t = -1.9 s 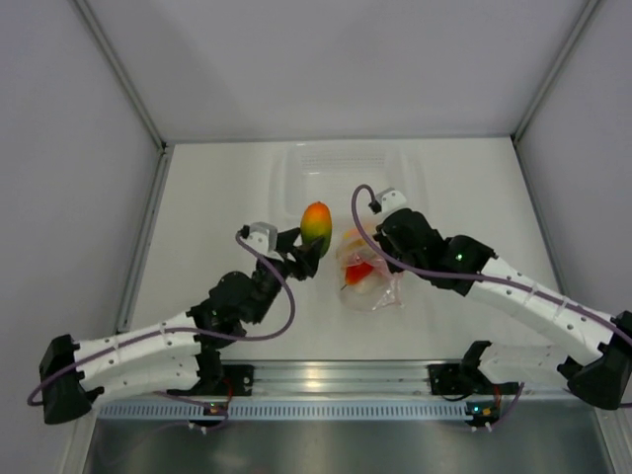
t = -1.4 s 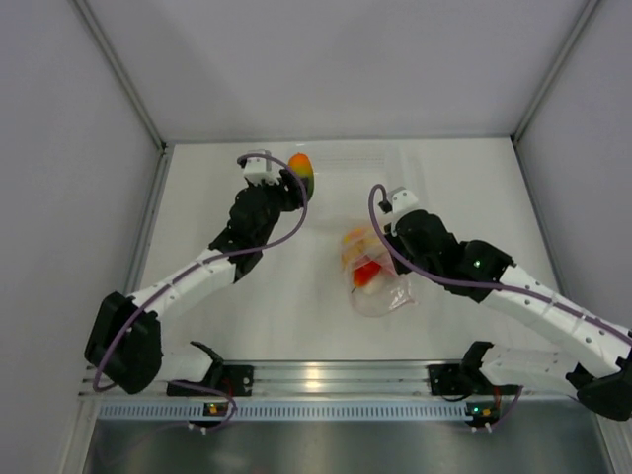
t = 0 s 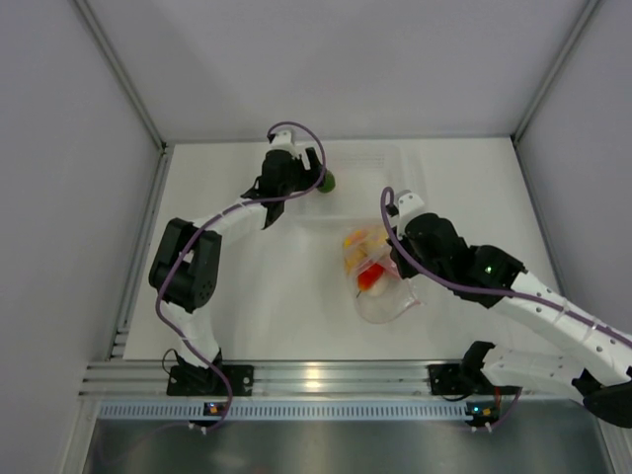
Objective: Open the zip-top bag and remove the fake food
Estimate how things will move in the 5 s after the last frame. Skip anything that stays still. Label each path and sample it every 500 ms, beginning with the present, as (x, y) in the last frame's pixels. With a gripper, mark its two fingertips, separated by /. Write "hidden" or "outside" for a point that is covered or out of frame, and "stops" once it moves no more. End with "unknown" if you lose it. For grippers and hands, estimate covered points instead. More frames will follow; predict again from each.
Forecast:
clear zip-top bag of fake food: (379, 274) (379, 274) (378, 266) (357, 257) (352, 259) (368, 270) (377, 265) (385, 261) (391, 260) (394, 263) (389, 269)
red fake tomato: (370, 276) (370, 276) (370, 267) hidden hidden hidden hidden hidden (379, 260) (386, 262) (388, 268)
robot's left gripper: (298, 174)/(324, 171) (287, 163)/(315, 161) (319, 217)/(343, 234) (361, 273)/(390, 299) (341, 257)/(361, 270) (362, 254)/(377, 264) (368, 250)/(379, 257) (374, 252)/(383, 257) (362, 266)/(373, 272) (370, 260)/(382, 271) (370, 258)/(383, 278)
robot's right gripper: (392, 253)/(392, 253) (391, 252)/(391, 252) (381, 237)/(381, 237) (374, 216)/(374, 216) (367, 228)/(367, 228) (374, 235)/(374, 235) (375, 222)/(375, 222) (389, 223)/(389, 223) (392, 221)/(392, 221) (393, 226)/(393, 226) (381, 241)/(381, 241)

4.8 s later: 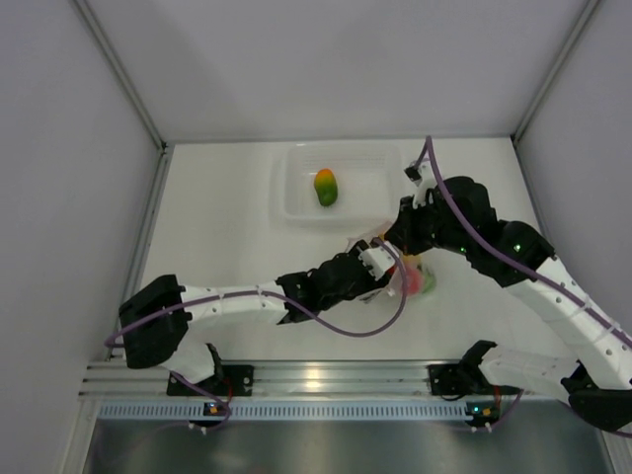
clear zip-top bag of fake food: (393, 267) (383, 273) (383, 276) (392, 282) (399, 285) (396, 284) (389, 287) (384, 287) (380, 286) (377, 283) (364, 280)
red fake tomato: (388, 268) hidden hidden hidden hidden (386, 280) (381, 274) (376, 267) (372, 262) stops
robot's left gripper: (370, 260)/(384, 277) (370, 253)/(385, 278) (368, 259)/(381, 285) (375, 262)/(385, 287) (382, 270)/(391, 292) (375, 273)/(385, 294) (369, 268)/(381, 289) (362, 261)/(377, 279) (366, 262)/(381, 279) (365, 255)/(382, 270) (362, 257)/(380, 271)
robot's right gripper: (385, 235)/(385, 235) (376, 247)/(376, 247) (379, 249)/(379, 249) (383, 252)/(383, 252) (386, 252)/(386, 252) (387, 243)/(387, 243) (388, 247)/(388, 247) (383, 251)/(383, 251) (375, 250)/(375, 250) (383, 253)/(383, 253) (390, 250)/(390, 250)

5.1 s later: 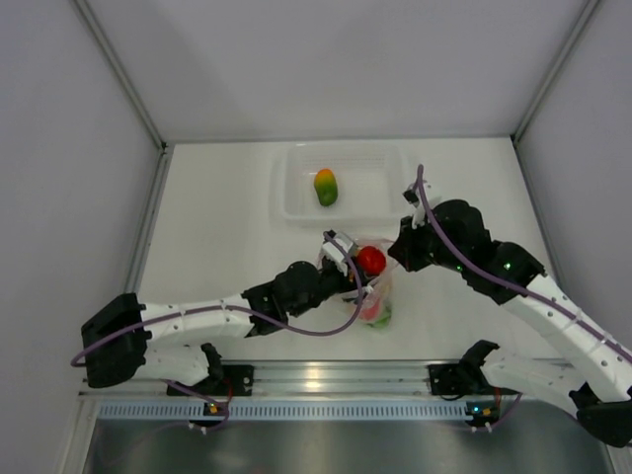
clear zip-top bag of fake food: (360, 279) (355, 281) (358, 283) (374, 287) (379, 290) (376, 291) (373, 295) (367, 294) (367, 292) (371, 291) (373, 291)
red fake tomato: (370, 261) (360, 267) (373, 274) (391, 286) (378, 270) (372, 262) (364, 246) (344, 212) (321, 176) (313, 161) (315, 175)
white fake radish with green leaves: hidden hidden hidden hidden (373, 320) (367, 320) stops
robot's left gripper: (362, 260)/(379, 275) (354, 267)/(369, 283) (370, 274)/(382, 294) (388, 285)/(393, 310) (371, 263)/(382, 286) (364, 257)/(378, 277) (357, 246)/(374, 263) (342, 218)/(363, 226) (313, 171)/(334, 169) (304, 165)/(322, 160) (305, 181)/(330, 175)
robot's right gripper: (391, 249)/(391, 249) (379, 249)/(379, 249) (378, 251)/(379, 251) (381, 243)/(381, 243) (382, 243)/(382, 243) (386, 249)/(387, 249) (385, 255)/(385, 255) (382, 261)/(382, 261) (389, 257)/(389, 257) (399, 253)/(399, 253) (404, 253)/(404, 253)

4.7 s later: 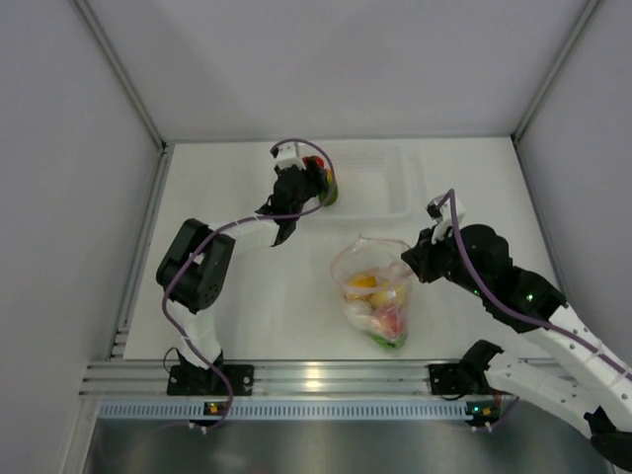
clear zip-top bag of fake food: (373, 291) (373, 290) (373, 288) (374, 288) (379, 289) (384, 290) (383, 292) (379, 296) (376, 303) (379, 306) (383, 307)
red fake tomato: (313, 167) (317, 182) (320, 196) (323, 208) stops
robot's left gripper: (306, 176)/(324, 172) (306, 180)/(333, 175) (297, 149)/(324, 145) (334, 171)/(362, 189) (377, 247)/(400, 272) (378, 253)/(394, 269) (391, 270)/(402, 282) (359, 304)/(368, 312) (354, 314)/(367, 321) (354, 316)/(372, 332) (356, 324)/(371, 339)
robot's right gripper: (403, 253)/(403, 253) (404, 253)/(404, 253) (402, 251)/(402, 251) (396, 240)/(396, 240) (410, 236)/(410, 236) (413, 247)/(413, 247) (405, 249)/(405, 249) (389, 258)/(389, 258) (377, 270)/(377, 270) (379, 268)/(379, 268) (382, 275)/(383, 275)

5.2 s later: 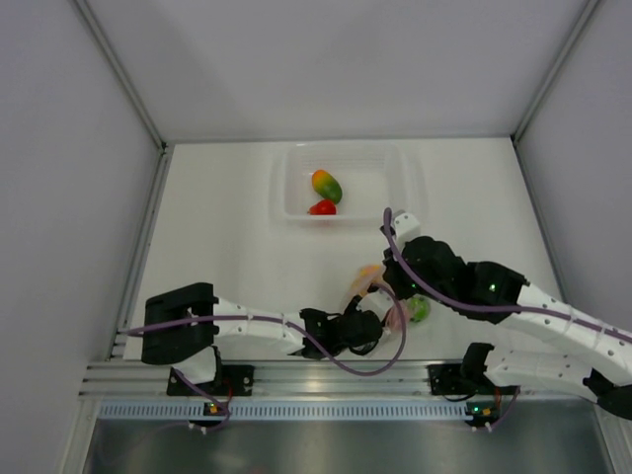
clear zip-top bag of fake food: (385, 306) (380, 302) (365, 295) (355, 292) (348, 295) (358, 294) (369, 295) (377, 291) (376, 285) (396, 276) (404, 280)
white fake radish with green leaves: hidden hidden hidden hidden (344, 298) (356, 301) (363, 310) (362, 311) (350, 301) (328, 262) (297, 184)
robot's left gripper: (360, 325)/(373, 337) (353, 319)/(367, 331) (341, 308)/(356, 320) (330, 306)/(346, 316) (322, 305)/(337, 315) (342, 304)/(357, 314) (340, 295)/(355, 307) (340, 308)/(353, 322) (321, 308)/(334, 321) (301, 276)/(318, 288) (286, 200)/(304, 200)
robot's right gripper: (384, 275)/(384, 275) (377, 274)/(377, 274) (376, 274)/(376, 274) (367, 282)/(367, 282) (356, 285)/(356, 285) (357, 278)/(357, 278) (363, 279)/(364, 279) (367, 275)/(367, 275) (385, 263)/(385, 263) (402, 251)/(402, 251) (405, 256)/(405, 256)

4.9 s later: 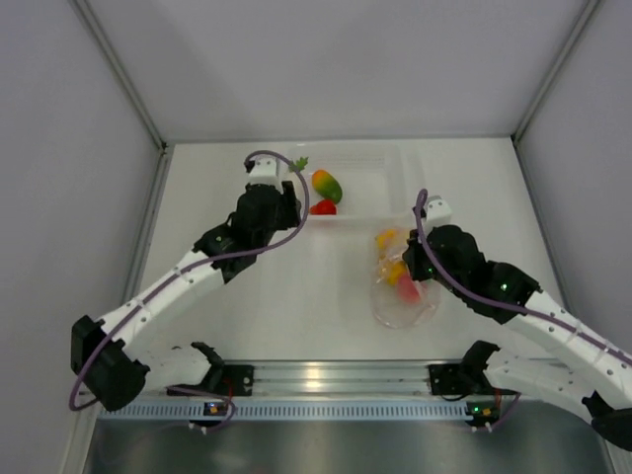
clear zip-top bag of fake food: (404, 278) (402, 288) (399, 288) (390, 281) (363, 270) (382, 269) (392, 273) (380, 278) (391, 278) (398, 282) (403, 292)
white fake radish with green leaves: (291, 184) (335, 190) (365, 193) (382, 193) stops
robot's left gripper: (280, 205)/(298, 204) (316, 185)/(332, 185) (321, 187)/(349, 189) (358, 250)/(379, 281) (372, 268)/(395, 292) (358, 269)/(358, 269) (359, 281)/(359, 281) (344, 277)/(344, 277) (383, 294)/(386, 296) (388, 290)/(400, 300) (393, 297)/(409, 311)
robot's right gripper: (404, 254)/(404, 254) (400, 265)/(400, 265) (398, 262)/(398, 262) (386, 251)/(386, 251) (383, 231)/(383, 231) (381, 230)/(381, 230) (399, 230)/(399, 230) (391, 239)/(391, 239) (400, 233)/(400, 233) (410, 235)/(410, 235) (427, 249)/(427, 249)

